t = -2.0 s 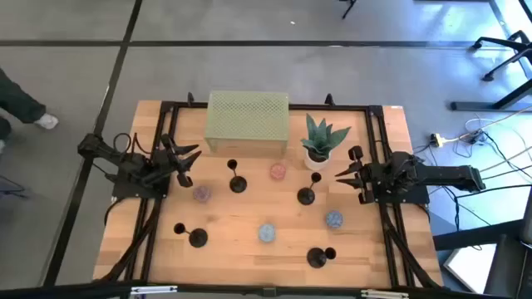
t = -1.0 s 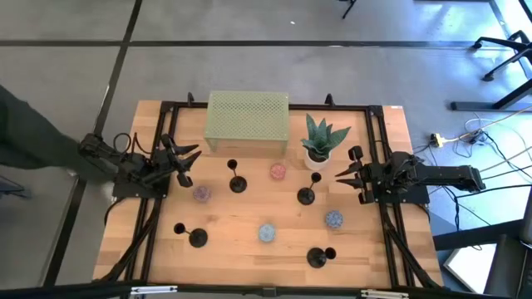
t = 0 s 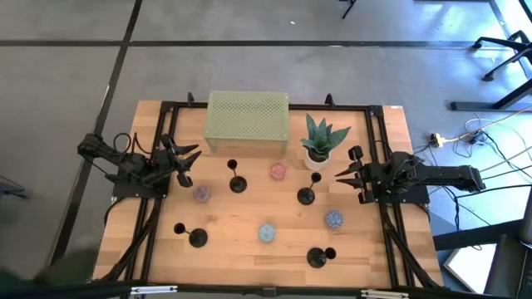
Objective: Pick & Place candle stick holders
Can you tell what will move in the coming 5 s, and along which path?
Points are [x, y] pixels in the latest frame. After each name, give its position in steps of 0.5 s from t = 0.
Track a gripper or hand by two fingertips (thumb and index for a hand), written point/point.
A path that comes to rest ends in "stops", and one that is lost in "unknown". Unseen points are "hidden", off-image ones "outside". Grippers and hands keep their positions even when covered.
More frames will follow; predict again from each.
robot's left gripper: [199, 146]/[201, 151] [199, 146]/[201, 151] [199, 146]/[201, 151] [199, 146]/[201, 151] [199, 146]/[201, 150] [192, 142]/[194, 147] [197, 146]/[199, 153] [192, 140]/[194, 148] [189, 137]/[191, 144] [188, 133]/[191, 139] [191, 150]/[192, 158]
robot's right gripper: [336, 180]/[336, 176] [336, 180]/[336, 176] [336, 180]/[336, 176] [336, 180]/[336, 176] [338, 179]/[337, 175] [354, 170]/[353, 166] [356, 158]/[356, 154] [357, 151]/[357, 147] [364, 149]/[364, 139] [350, 157]/[349, 147] [351, 156]/[350, 147]

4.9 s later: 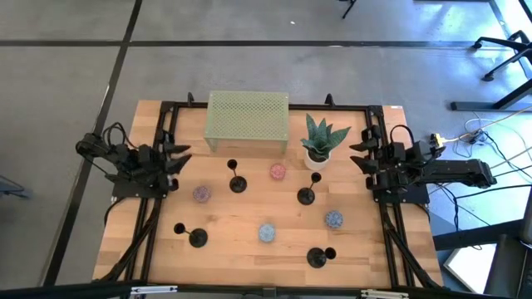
black candlestick holder: [236, 177] [236, 177] [236, 177] [236, 177] [236, 177] [236, 177] [236, 177] [239, 174] [233, 154] [221, 125] [215, 102]
robot's left gripper: [191, 149]/[191, 156] [195, 147]/[196, 158] [209, 149]/[211, 160] [224, 154]/[226, 165] [230, 162]/[231, 173] [236, 161]/[238, 171] [238, 163]/[240, 170] [240, 163]/[240, 164] [243, 150]/[243, 151] [220, 111]/[221, 112] [211, 80]/[213, 81]
robot's right gripper: [351, 156]/[350, 147] [344, 169]/[341, 156] [323, 173]/[319, 160] [323, 173]/[320, 160] [322, 174]/[319, 160] [322, 174]/[319, 161] [321, 176]/[318, 162] [321, 175]/[318, 163] [321, 176]/[318, 163] [322, 174]/[318, 161] [319, 154]/[320, 141]

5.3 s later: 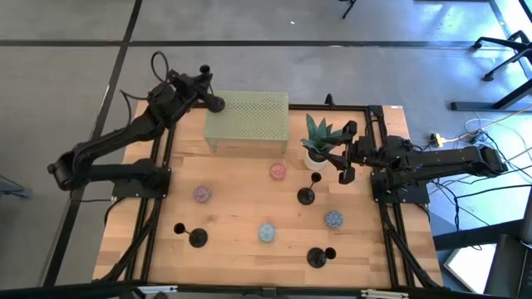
black candlestick holder: [309, 189] [309, 189] [309, 189] [309, 189] [309, 189] [309, 189] [309, 189] [309, 189] [306, 187] [301, 182] [294, 171]
robot's left gripper: [210, 72]/[212, 73] [214, 68]/[215, 69] [213, 68]/[217, 70] [212, 68]/[219, 72] [206, 70]/[214, 76] [204, 84]/[210, 92] [219, 136]/[216, 147] [219, 142]/[216, 152] stops
robot's right gripper: [319, 152]/[321, 140] [319, 152]/[321, 140] [319, 152]/[320, 140] [319, 152]/[320, 140] [319, 153]/[320, 141] [321, 167]/[319, 154] [313, 183]/[309, 170] [313, 186]/[309, 174] [312, 185]/[310, 177] [312, 178]/[309, 171] [307, 160]/[306, 152]

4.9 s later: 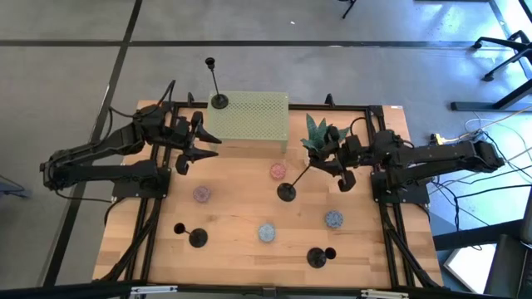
black candlestick holder: [298, 179] [279, 142] [259, 105] [246, 88] [244, 88] [246, 89] [249, 90] [246, 89] [248, 89] [244, 89] [240, 88]
human hand: outside outside outside [270, 294]/[275, 285] [265, 285]/[271, 275] [263, 283]/[269, 273] [263, 283]/[269, 272] [262, 282]/[268, 271] [260, 281]/[265, 270] outside outside
robot's right gripper: [310, 162]/[308, 155] [287, 118]/[289, 110] [257, 78]/[261, 72] [243, 68]/[246, 62] [242, 68]/[244, 63] [241, 69]/[245, 63] [241, 70]/[245, 63] [240, 68]/[244, 61] [238, 66]/[242, 60] [238, 69]/[241, 62] [238, 75]/[242, 68]

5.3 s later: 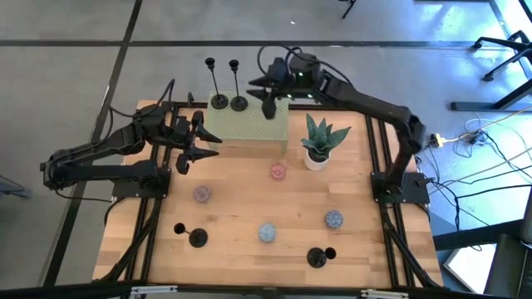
black candlestick holder: [192, 235] [192, 235] [192, 235] [192, 235] [192, 235] [192, 235] [196, 231] [209, 216] [223, 201] [240, 187] [258, 172]
robot's left gripper: [222, 143]/[219, 153] [214, 157]/[209, 168] [204, 193]/[198, 201] [186, 213]/[180, 218] [189, 224]/[183, 229] [189, 235]/[182, 239] [195, 233]/[189, 238] [194, 235]/[194, 235] [218, 205]/[218, 205] [249, 174]/[249, 174] [264, 167]/[264, 167]
robot's right gripper: [247, 92]/[250, 85] [283, 144]/[281, 134] [273, 181]/[270, 171] [268, 178]/[265, 168] [266, 177]/[264, 167] [266, 177]/[264, 167] [267, 177]/[264, 167] [266, 177]/[264, 167] [266, 177]/[264, 167] [258, 177]/[255, 161] [255, 174]/[253, 157]

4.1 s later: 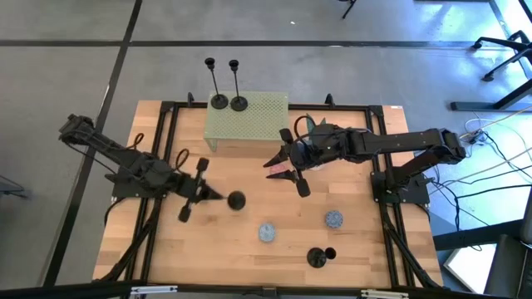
black candlestick holder: [226, 199] [244, 184] [262, 169] [263, 168] [264, 167] [264, 165] [263, 165] [261, 165] [263, 164] [264, 163] [261, 142]
robot's left gripper: [224, 197]/[224, 197] [254, 172]/[254, 172] [265, 165]/[265, 165] [265, 162]/[265, 162] [266, 161]/[266, 161] [266, 160]/[266, 161] [266, 159]/[266, 163] [263, 156]/[263, 161] [261, 157]/[261, 163] [253, 156]/[254, 162] [235, 159]/[236, 166]
robot's right gripper: [266, 177]/[264, 166] [256, 170]/[254, 154] [254, 174]/[252, 157] [252, 171]/[250, 156] [251, 169]/[250, 157] [251, 162]/[251, 154] [252, 163]/[252, 155] [254, 161]/[255, 153] [256, 162]/[256, 154] [258, 158]/[259, 151] [254, 136]/[255, 128]

